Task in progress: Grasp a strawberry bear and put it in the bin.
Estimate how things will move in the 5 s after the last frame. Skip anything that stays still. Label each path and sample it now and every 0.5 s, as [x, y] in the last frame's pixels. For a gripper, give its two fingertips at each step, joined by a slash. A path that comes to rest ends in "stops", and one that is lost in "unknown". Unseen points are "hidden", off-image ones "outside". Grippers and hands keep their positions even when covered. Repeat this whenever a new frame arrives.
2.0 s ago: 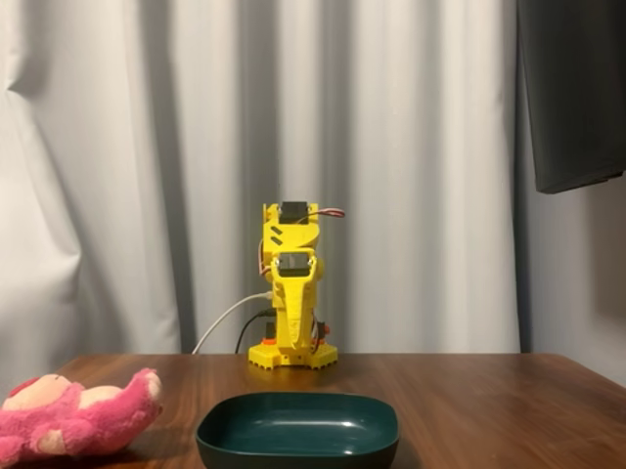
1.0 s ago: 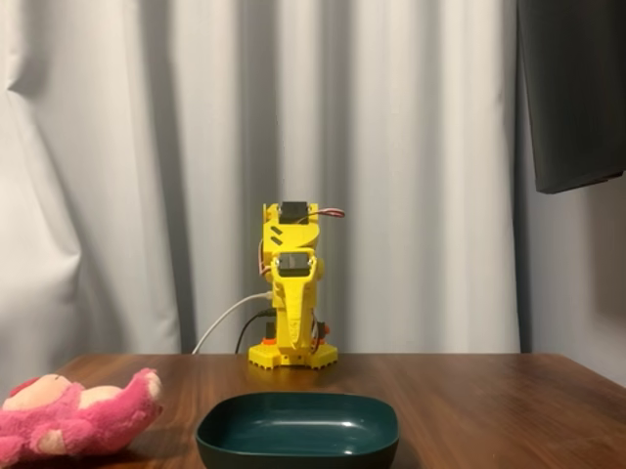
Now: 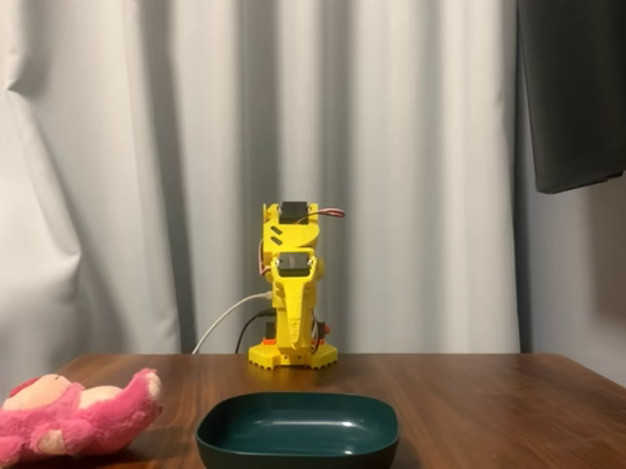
yellow gripper: [294, 348]/[294, 345] [295, 348]/[295, 345] [298, 348]/[298, 345] [296, 348]/[296, 345] [265, 323]/[268, 326] [214, 240]/[227, 258] [133, 230]/[172, 261] [93, 278]/[149, 302] [59, 314]/[125, 346] [74, 359]/[138, 373] [79, 375]/[143, 381]

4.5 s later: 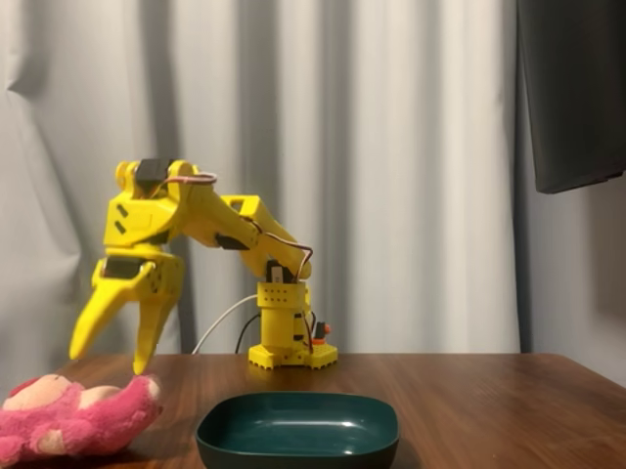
pink plush bear: [66, 419] [66, 422] [66, 424] [66, 426] [66, 426] [66, 426] [69, 425] [76, 426] [93, 421] [101, 412] [109, 362]
yellow gripper: [74, 359]/[138, 373] [79, 375]/[143, 381] [84, 391]/[148, 389] [85, 405]/[150, 396] [71, 406]/[138, 397] [58, 406]/[125, 399] [75, 422]/[132, 405] [88, 430]/[139, 409] [114, 437]/[143, 413] [128, 428]/[142, 408] [134, 378]/[151, 363]

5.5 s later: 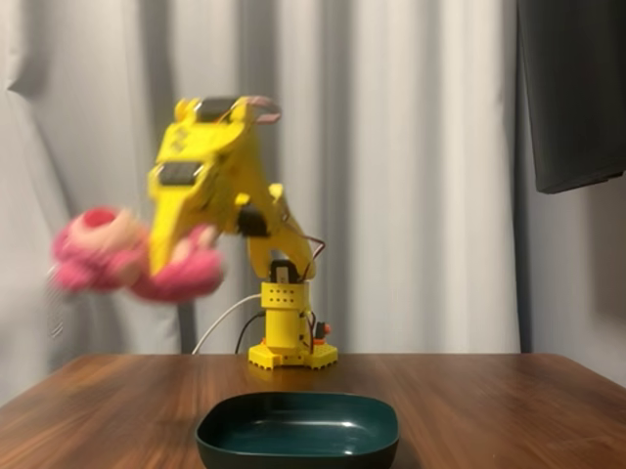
pink plush bear: [133, 256] [250, 225] [278, 223] [269, 334] [252, 390] [230, 408] [221, 415] stops
yellow gripper: [156, 274]/[176, 270] [278, 236]/[281, 242] [308, 233]/[308, 240] [307, 218]/[312, 249] [302, 210]/[308, 240] [296, 207]/[299, 219] [292, 178]/[293, 184] [286, 251]/[287, 254] [282, 324]/[284, 323] [281, 345]/[282, 341] [283, 353]/[284, 349]

